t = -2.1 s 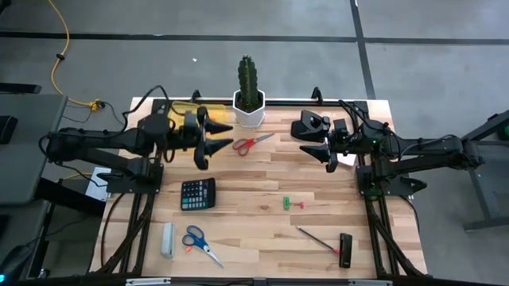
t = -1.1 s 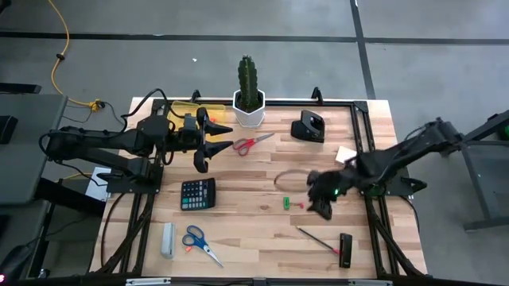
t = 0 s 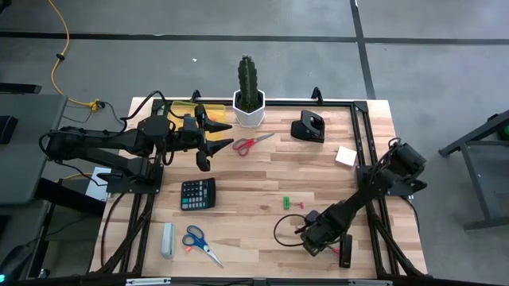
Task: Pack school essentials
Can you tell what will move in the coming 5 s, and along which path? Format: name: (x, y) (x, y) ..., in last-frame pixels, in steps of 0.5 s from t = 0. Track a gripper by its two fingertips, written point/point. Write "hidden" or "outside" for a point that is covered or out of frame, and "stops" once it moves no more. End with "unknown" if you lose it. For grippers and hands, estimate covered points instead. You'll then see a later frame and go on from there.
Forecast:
dark pencil with red end: (317, 241) (323, 240) (329, 238) (324, 227) (304, 202) (283, 172) (269, 156) (260, 153) (252, 149) (238, 147) (218, 144)
robot's left gripper: (232, 127)/(234, 139) (232, 126)/(234, 138) (232, 126)/(234, 138) (232, 126)/(234, 138) (232, 128)/(234, 140) (236, 137)/(237, 147) (260, 143)/(261, 151) (263, 145)/(264, 153) (263, 149)/(263, 150) (237, 139)/(237, 139) (214, 137)/(214, 137)
robot's right gripper: (323, 244)/(330, 237) (330, 228)/(338, 221) (329, 227)/(333, 224) (323, 222)/(324, 222) (302, 203)/(302, 203) (280, 161)/(280, 161) (267, 157)/(267, 157) (259, 156)/(259, 156) (258, 157)/(258, 157) (272, 142)/(272, 134) (287, 138)/(287, 128)

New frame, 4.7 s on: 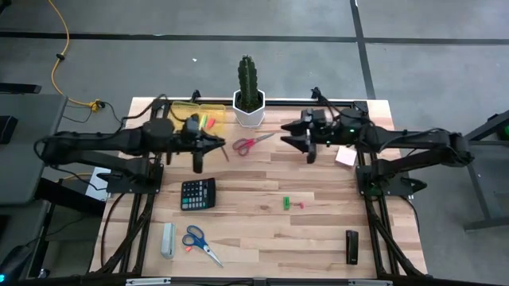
dark pencil with red end: (222, 148) (215, 141) (213, 136) (212, 131) stops
robot's left gripper: (224, 141)/(224, 141) (214, 134)/(214, 134) (210, 106)/(210, 106) (217, 116)/(217, 116) (215, 118)/(218, 119) (216, 95)/(222, 98) (224, 123)/(225, 132) (222, 128)/(223, 137) (218, 196)/(213, 207) (204, 225)/(198, 234) (201, 221)/(195, 230)

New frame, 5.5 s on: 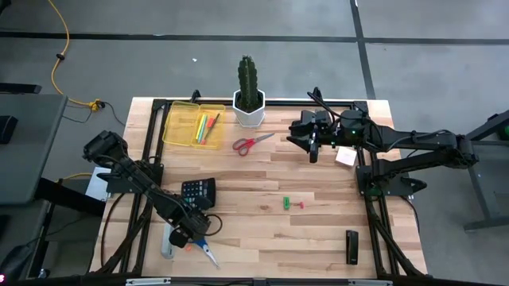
blue-handled scissors: (200, 244) (207, 236) (221, 196) (238, 132) (244, 132) (238, 124) (219, 105) (213, 113) (211, 122) (212, 126) (212, 129)
robot's left gripper: (199, 222)/(197, 225) (200, 220)/(200, 220) (222, 181)/(222, 182) (239, 125)/(239, 125) (245, 132)/(245, 133) (239, 119)/(239, 120) (209, 107)/(209, 108) (200, 129)/(200, 129) (199, 136)/(199, 136) (198, 137)/(200, 137) (200, 129)/(206, 130)

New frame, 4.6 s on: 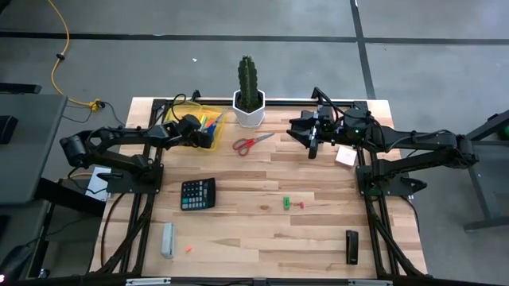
robot's left gripper: (199, 137)/(202, 138) (202, 123)/(208, 125) (216, 102)/(221, 104) (228, 104)/(228, 104) (230, 104)/(230, 104) (226, 109)/(226, 109) (229, 104)/(229, 104) (228, 105)/(228, 105) (231, 107)/(231, 107) (229, 109)/(229, 109) (222, 111)/(222, 111)

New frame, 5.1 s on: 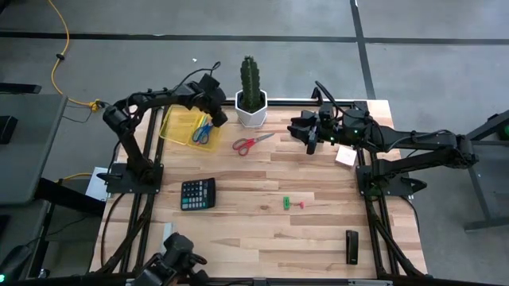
robot's left gripper: (220, 112)/(220, 112) (217, 120)/(217, 120) (219, 117)/(219, 117) (213, 123)/(213, 123) (215, 112)/(215, 112) (224, 109)/(224, 109) (225, 132)/(225, 132) stops
robot's right gripper: (287, 127)/(291, 121) (288, 128)/(291, 121) (288, 129)/(291, 121) (288, 129)/(291, 121) (288, 129)/(291, 121) (287, 132)/(290, 124) (287, 134)/(289, 125) (298, 184)/(304, 179) (300, 208)/(309, 206) (299, 206)/(308, 205) (308, 202)/(309, 202)

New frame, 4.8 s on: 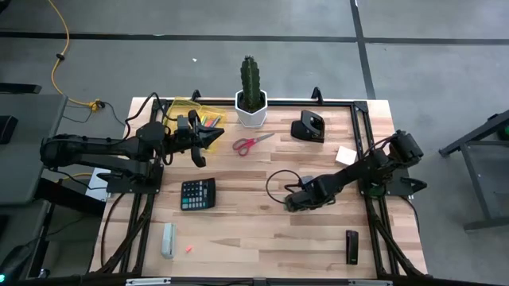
small pink eraser cap: hidden hidden (295, 172) (286, 155) (274, 143) (266, 146) (262, 151) (262, 155) (261, 154) (258, 153) hidden
robot's left gripper: (224, 131)/(224, 131) (224, 131)/(224, 131) (225, 132)/(225, 132) (227, 134)/(227, 135) (238, 137)/(239, 148) (263, 138)/(265, 152) (266, 145)/(266, 157) (266, 153)/(266, 159) (266, 154)/(266, 159) (243, 141)/(243, 144) (210, 133)/(210, 133)
robot's right gripper: (305, 204)/(309, 203) (311, 197)/(311, 196) (302, 187)/(302, 187) (283, 156)/(283, 156) (276, 146)/(276, 146) (261, 148)/(261, 148) (261, 155)/(261, 155) (261, 155)/(261, 155) (262, 156)/(261, 153) (273, 136)/(272, 130) (280, 135)/(278, 124)

